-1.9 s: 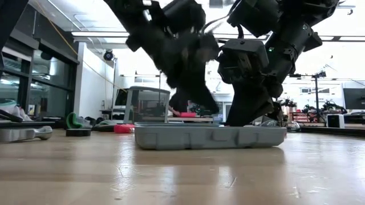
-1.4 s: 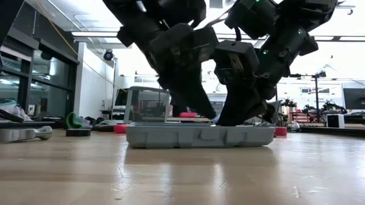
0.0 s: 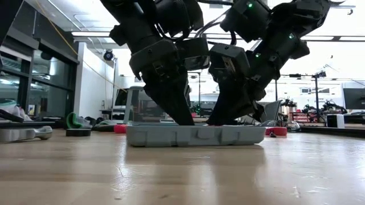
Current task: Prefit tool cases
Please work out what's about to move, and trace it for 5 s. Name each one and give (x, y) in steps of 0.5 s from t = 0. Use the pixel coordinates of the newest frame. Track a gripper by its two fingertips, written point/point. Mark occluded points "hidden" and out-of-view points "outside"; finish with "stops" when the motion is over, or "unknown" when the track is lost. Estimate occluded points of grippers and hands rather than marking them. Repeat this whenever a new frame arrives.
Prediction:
grey plastic tool case: (196, 135) (195, 135) (201, 137) (204, 137) (201, 137) (195, 136) (192, 135) stops
robot's left gripper: (195, 133)/(195, 133) (209, 123)/(209, 123) (207, 152)/(207, 152) (206, 161)/(206, 161) (203, 163)/(203, 163) (208, 141)/(208, 141) (206, 110)/(206, 110) (201, 86)/(201, 86) (201, 87)/(201, 87) (202, 86)/(202, 86) (185, 72)/(185, 72)
robot's right gripper: (212, 129)/(212, 129) (219, 143)/(219, 143) (224, 145)/(224, 145) (228, 127)/(228, 127) (220, 129)/(220, 129) (219, 119)/(219, 119) (214, 109)/(214, 109) (208, 117)/(208, 117) (208, 129)/(208, 129) (209, 130)/(209, 130) (206, 118)/(206, 118)

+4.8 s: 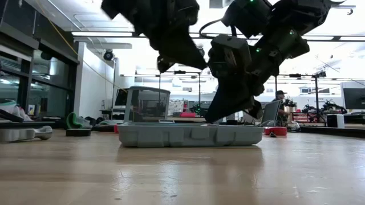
grey plastic tool case: (190, 135) (190, 135) (190, 135) (188, 135) (178, 136) (177, 137) (195, 136) (232, 137) (241, 137) stops
red hand tool: (206, 126) (206, 126) (206, 126) (206, 126) hidden hidden hidden (246, 126) (255, 126) (250, 125) (245, 124)
robot's left gripper: (206, 68)/(206, 68) (168, 81)/(168, 81) (169, 83)/(169, 83) (169, 84)/(169, 84) (167, 96)/(167, 96) (168, 98)/(168, 98) (160, 98)/(160, 98) (192, 143)/(192, 143) (201, 141)/(201, 141) stops
robot's right gripper: (208, 122)/(208, 122) (206, 118)/(206, 118) (205, 123)/(205, 123) (205, 126)/(205, 126) (209, 149)/(209, 149) (215, 156)/(215, 156) (219, 123)/(219, 123) (238, 119)/(238, 119) (256, 114)/(256, 114) (260, 131)/(260, 131) (255, 130)/(255, 130)

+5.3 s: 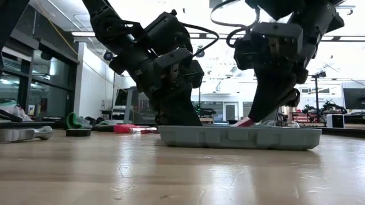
grey plastic tool case: (240, 137) (242, 137) (240, 136) (248, 136) (248, 134) (247, 134) (241, 134) (233, 135) (225, 135) stops
red hand tool: (244, 124) (248, 125) (250, 125) (258, 125) (261, 126) (260, 126) (255, 126) (249, 125) (243, 125) (241, 125) (237, 124)
robot's left gripper: (201, 142)/(201, 142) (204, 139)/(204, 139) (204, 139)/(204, 139) (219, 118)/(219, 118) (219, 118)/(219, 118) (220, 115)/(220, 115) (227, 122)/(227, 122) (222, 133)/(222, 133) (199, 112)/(199, 112) (145, 129)/(145, 129) (161, 137)/(161, 137)
robot's right gripper: (251, 122)/(251, 122) (258, 120)/(258, 120) (253, 123)/(253, 123) (257, 132)/(257, 132) (261, 116)/(261, 116) (268, 130)/(268, 130) (264, 129)/(264, 129) (257, 127)/(257, 127) (254, 120)/(254, 120) (249, 123)/(249, 123) (244, 131)/(244, 131)

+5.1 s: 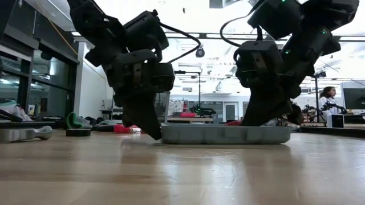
grey plastic tool case: (226, 134) (224, 133) (224, 133) (220, 133) (217, 133) (216, 133) (213, 133) (212, 133) (212, 133) (211, 134) (214, 134)
red hand tool: (234, 124) (234, 124) (234, 124) (232, 124) (230, 124) (230, 124) (229, 123) (229, 124) (228, 124) (226, 125) hidden
robot's left gripper: (160, 138)/(160, 138) (160, 138)/(160, 138) (161, 138)/(161, 138) (163, 124)/(163, 124) (203, 115)/(203, 115) (210, 128)/(210, 128) (209, 131)/(209, 131) (207, 120)/(207, 120) (184, 108)/(184, 108) (146, 123)/(146, 123) (147, 133)/(147, 133)
robot's right gripper: (244, 131)/(244, 131) (239, 122)/(239, 122) (248, 122)/(248, 122) (239, 129)/(239, 129) (238, 125)/(238, 125) (241, 128)/(241, 128) (236, 127)/(236, 127) (235, 127)/(235, 127) (236, 127)/(236, 127) (233, 125)/(233, 125) (232, 129)/(232, 129)

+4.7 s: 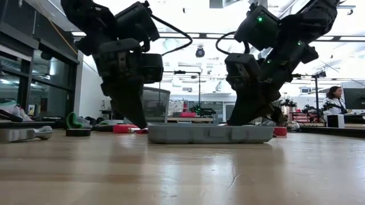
grey plastic tool case: (210, 134) (216, 134) (220, 133) (216, 132) (214, 135) (214, 135) (214, 135) (213, 135) (213, 135) (209, 135) (206, 134)
robot's left gripper: (144, 128)/(144, 128) (149, 133)/(149, 133) (156, 123)/(156, 123) (167, 104)/(167, 104) (185, 110)/(185, 110) (203, 108)/(202, 107) (204, 119)/(205, 121) (205, 122)/(205, 127) (206, 125)/(206, 134) (205, 126)/(205, 135) (203, 124)/(203, 133)
robot's right gripper: (231, 129)/(231, 129) (235, 129)/(235, 129) (236, 129)/(236, 129) (235, 128)/(235, 128) (234, 127)/(234, 127) (233, 127)/(233, 127) (232, 126)/(232, 126) (232, 126)/(232, 126) (232, 126)/(232, 126) (226, 124)/(226, 124) (225, 132)/(225, 132)

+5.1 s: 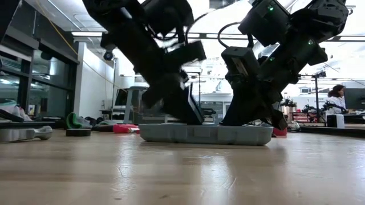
grey plastic tool case: (206, 134) (206, 134) (205, 134) (203, 134) (201, 134) (195, 134) (185, 134) (177, 134) stops
robot's left gripper: (204, 120)/(205, 127) (217, 88)/(222, 69) (195, 87)/(195, 86) (191, 50)/(191, 50) (153, 33)/(153, 33) (152, 34)/(152, 34) (153, 32)/(153, 32) (154, 28)/(154, 28) stops
robot's right gripper: (225, 133)/(225, 133) (225, 133)/(225, 133) (224, 132)/(224, 132) (182, 51)/(182, 51) (172, 33)/(172, 33) (165, 33)/(165, 33) (165, 48)/(165, 48) (145, 62)/(145, 62) (143, 74)/(143, 74) (145, 48)/(145, 48) (144, 27)/(144, 27)

